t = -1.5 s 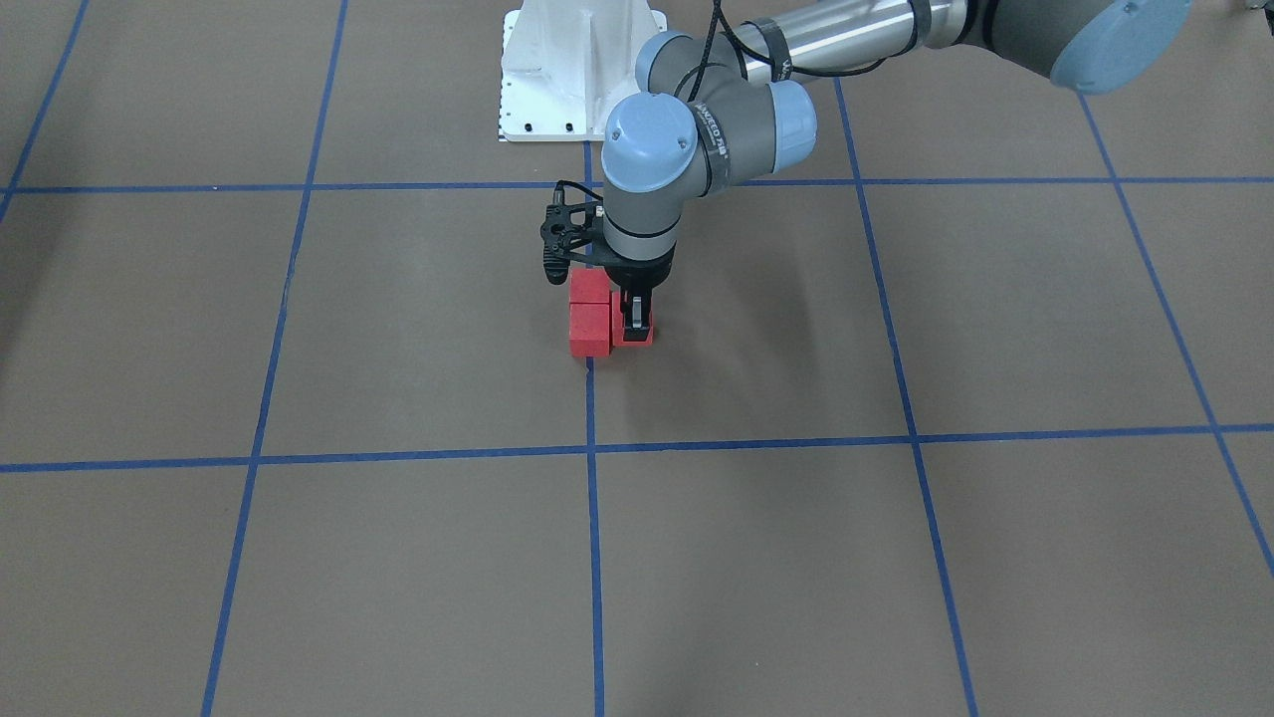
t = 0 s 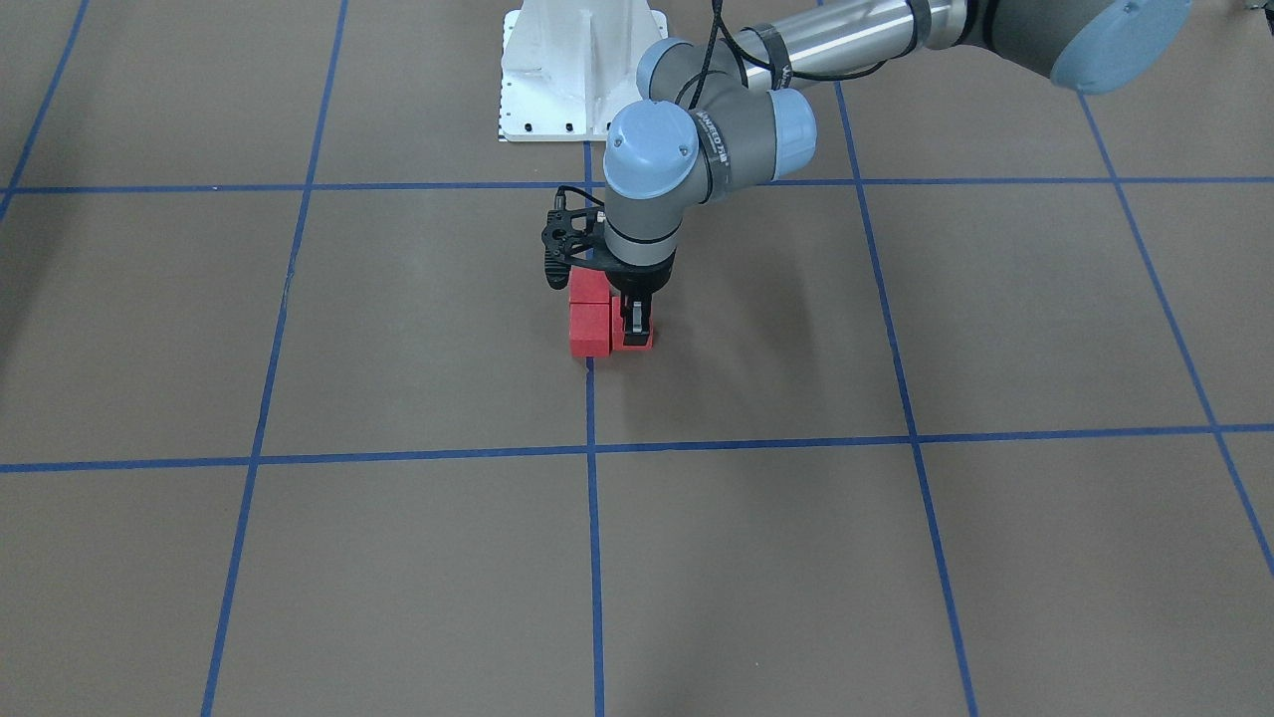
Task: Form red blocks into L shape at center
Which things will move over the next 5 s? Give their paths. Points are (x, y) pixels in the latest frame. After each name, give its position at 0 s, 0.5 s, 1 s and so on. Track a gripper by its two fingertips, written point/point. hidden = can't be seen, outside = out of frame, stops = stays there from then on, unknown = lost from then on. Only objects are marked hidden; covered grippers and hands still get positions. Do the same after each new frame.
robot's left gripper: (631, 342)/(631, 307) (632, 343)/(632, 308) (628, 346)/(628, 311) (628, 348)/(628, 312) (628, 350)/(629, 309) (627, 356)/(628, 299) (650, 368)/(647, 304) (826, 431)/(799, 363) (1126, 453)/(1058, 396) outside outside

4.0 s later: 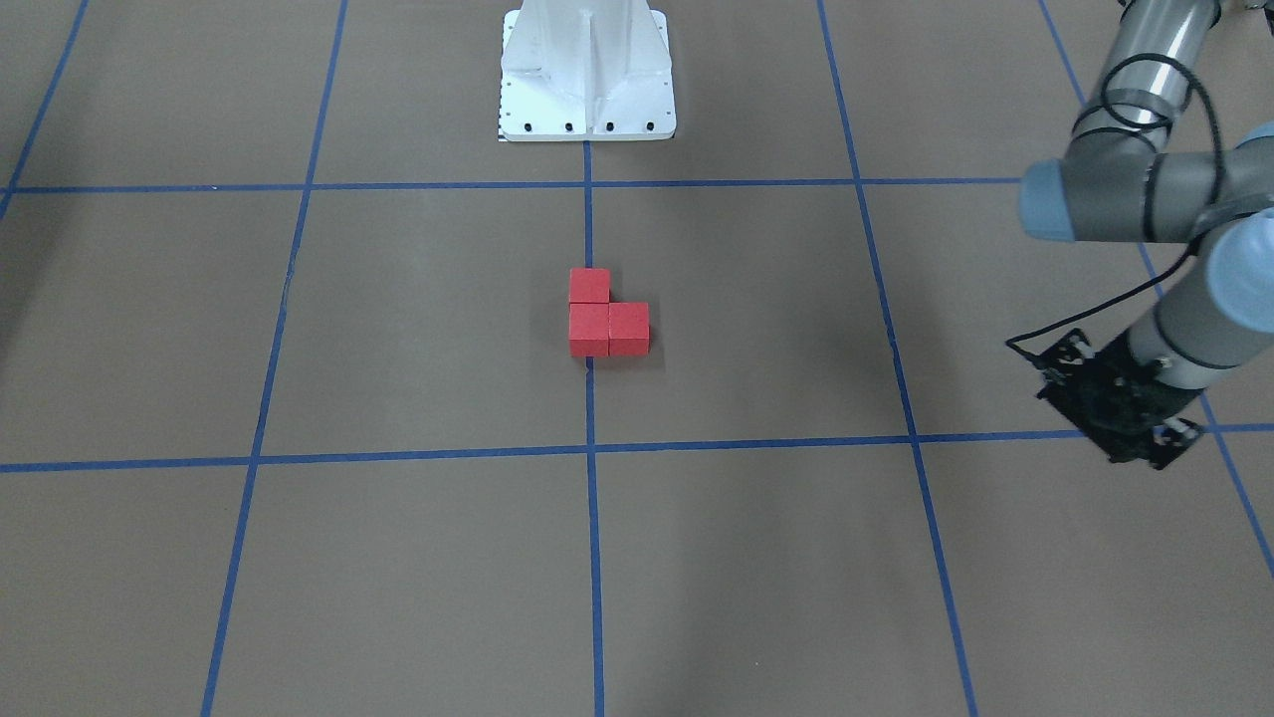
robot's left gripper: (1100, 457)/(1036, 398) outside outside outside outside outside outside outside stops

